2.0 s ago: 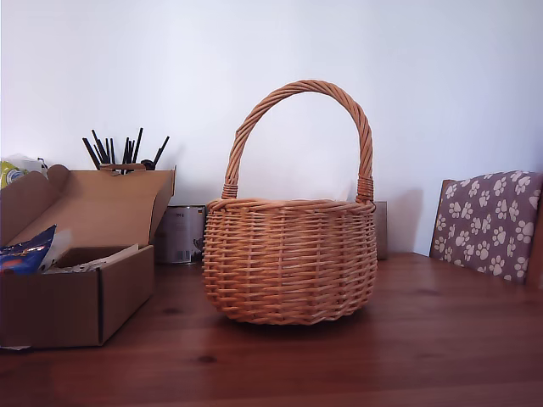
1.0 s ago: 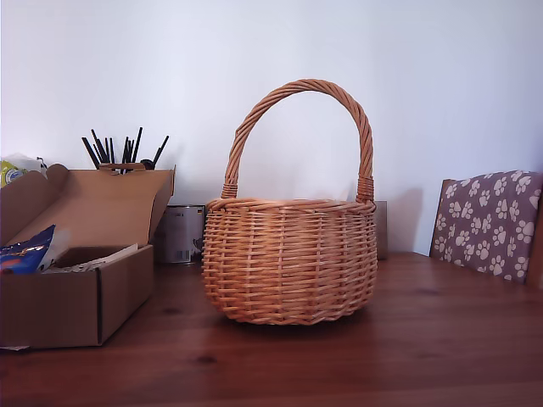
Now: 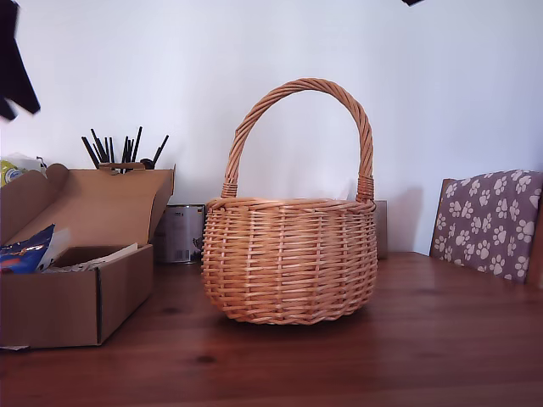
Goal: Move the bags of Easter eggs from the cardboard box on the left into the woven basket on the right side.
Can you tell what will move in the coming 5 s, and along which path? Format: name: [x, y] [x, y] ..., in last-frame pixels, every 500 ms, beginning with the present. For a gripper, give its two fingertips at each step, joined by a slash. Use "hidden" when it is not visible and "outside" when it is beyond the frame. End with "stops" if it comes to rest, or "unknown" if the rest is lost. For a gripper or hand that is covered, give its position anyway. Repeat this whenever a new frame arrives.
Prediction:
blue and green Easter egg bag: [15, 261] [15, 261] [14, 262] [14, 262] [17, 259] [12, 214] [73, 227] [101, 245] [98, 248] [98, 248] [86, 243]
black robot gripper: [12, 118]/[36, 111] [0, 222]/[54, 216] [0, 255]/[42, 254] [0, 288]/[31, 293] [0, 287]/[14, 287] [0, 227]/[19, 224] [104, 145]/[122, 136] [124, 120]/[151, 110] [110, 160]/[154, 144] [105, 196]/[167, 176] [80, 216]/[146, 197]

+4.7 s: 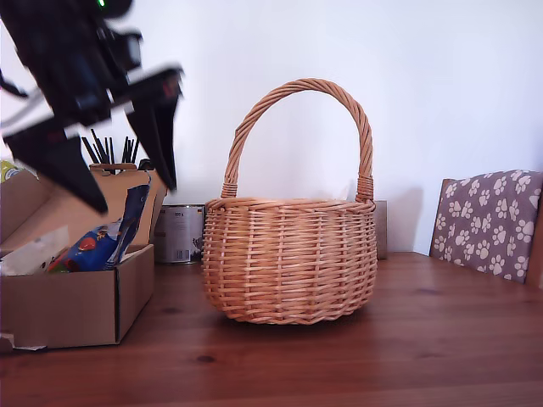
blue and green Easter egg bag: [98, 248] [78, 240] [59, 232] [58, 232] [65, 238] [59, 236] [104, 159] [163, 64] [269, 106] [309, 224] [310, 227]
black robot gripper: [103, 211]/[172, 188] [64, 219]/[129, 203] [24, 226]/[85, 218] [10, 232]/[76, 228] [32, 261]/[83, 259] [45, 258]/[72, 260] [102, 172]/[123, 170] [171, 68]/[189, 59] [268, 61]/[282, 52] [300, 137]/[313, 129] [247, 139]/[257, 134]

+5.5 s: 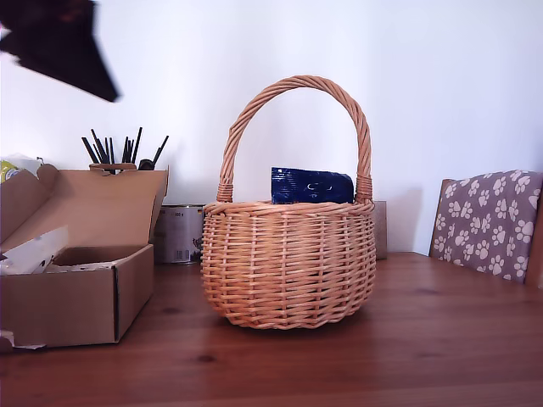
white and green Galaxy bag: [29, 264] [29, 264] [29, 264] [28, 266] [29, 270] [34, 250] [43, 215] [53, 181] [175, 89] [276, 111] [295, 170]
white and green Galaxy bag: [78, 284] [78, 284] [78, 284] [78, 284] [75, 285] [70, 286] [66, 288] [61, 290] stops
black robot gripper: [112, 100]/[117, 97] [34, 126]/[59, 122] [5, 222]/[59, 217] [0, 274]/[54, 270] [5, 286]/[35, 283] [15, 258]/[29, 255] [27, 211]/[38, 208] [38, 165]/[48, 161] [150, 72]/[161, 63] [256, 104]/[266, 96] [273, 157]/[289, 153]

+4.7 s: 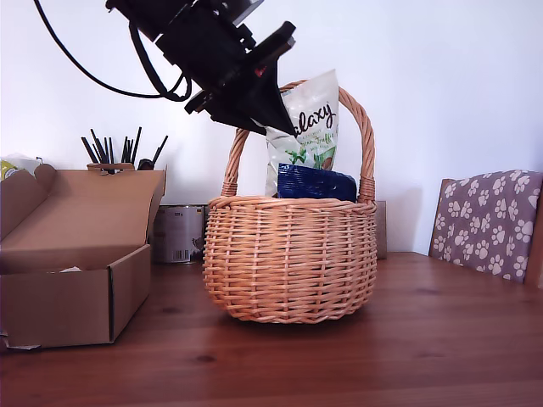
white and green Galaxy bag: [302, 139] [290, 190] hidden hidden hidden hidden hidden hidden hidden hidden hidden
black robot gripper: [288, 140]/[298, 134] [263, 169]/[283, 165] [255, 174]/[281, 169] [182, 81]/[189, 79] [87, 119]/[97, 116] [26, 159]/[47, 157] [22, 180]/[60, 181] [17, 249]/[60, 249] [24, 300]/[60, 300] [33, 311]/[66, 310] [41, 312]/[52, 311]

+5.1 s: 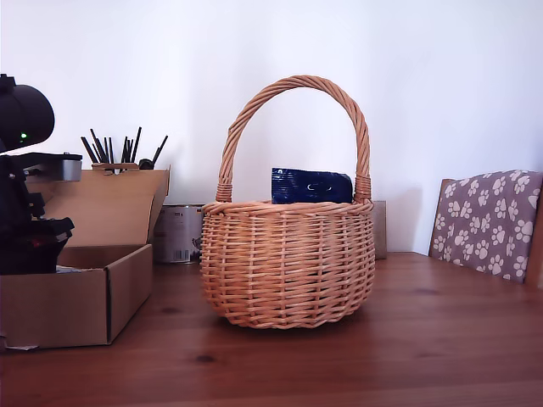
white and green Galaxy bag: [63, 290] [65, 268] [140, 157] [253, 104] [285, 128] [275, 160] [279, 164] [274, 219] hidden hidden hidden
black robot gripper: [42, 312]/[49, 311] [45, 280]/[55, 277] [131, 160]/[142, 149] [241, 118]/[256, 96] [274, 144]/[290, 125] [267, 176]/[283, 165] [270, 179]/[286, 171] [271, 200]/[287, 192] [257, 167]/[272, 162] [203, 151]/[216, 147] [131, 144]/[142, 140]

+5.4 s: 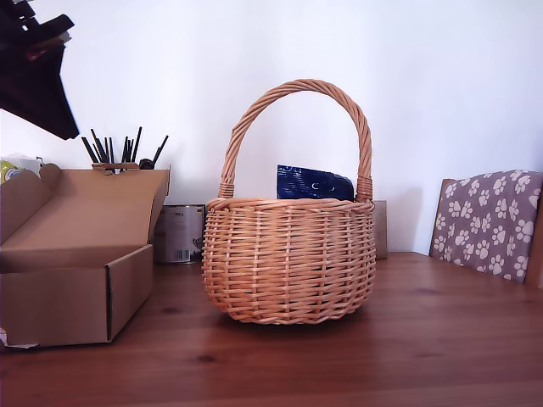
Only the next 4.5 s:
red and cream Easter egg bag: hidden hidden hidden hidden hidden [70, 292] [74, 286] [67, 234] [156, 145] [241, 141]
black robot gripper: [67, 138]/[76, 135] [57, 170]/[92, 167] [48, 203]/[103, 200] [43, 240]/[96, 236] [39, 276]/[90, 273] [39, 304]/[70, 300] [48, 300]/[62, 297] [38, 238]/[50, 233] [126, 154]/[137, 143] [220, 160]/[230, 146]

